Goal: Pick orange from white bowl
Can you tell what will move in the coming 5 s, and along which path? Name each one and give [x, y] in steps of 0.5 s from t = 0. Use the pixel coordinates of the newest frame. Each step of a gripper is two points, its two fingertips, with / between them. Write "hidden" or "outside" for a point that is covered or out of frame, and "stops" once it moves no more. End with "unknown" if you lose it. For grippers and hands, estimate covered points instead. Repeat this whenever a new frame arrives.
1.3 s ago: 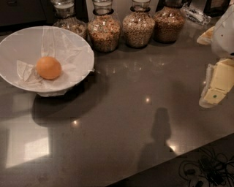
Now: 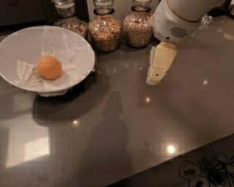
robot gripper: [152, 83]/[150, 22] [117, 66]/[112, 11] [103, 62]/[96, 8] [92, 65]/[86, 13] [64, 68]/[61, 18] [54, 67]/[51, 17] [48, 71]/[43, 24] [46, 75]/[41, 33] [47, 78]/[41, 40] [50, 80]/[44, 44] [49, 82]/[44, 47]

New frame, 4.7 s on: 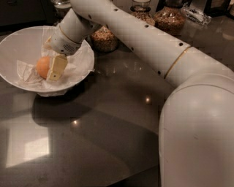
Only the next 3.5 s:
orange: [49, 68] [48, 67] [48, 67] [48, 67] [48, 67] [49, 66] [51, 64] [52, 63]
robot gripper: [51, 81]/[45, 46] [49, 82]/[44, 48] [48, 83]/[44, 50] [47, 81]/[43, 53] [46, 79]/[43, 56] [48, 77]/[44, 54] [50, 75]/[44, 52] [51, 73]/[44, 51]

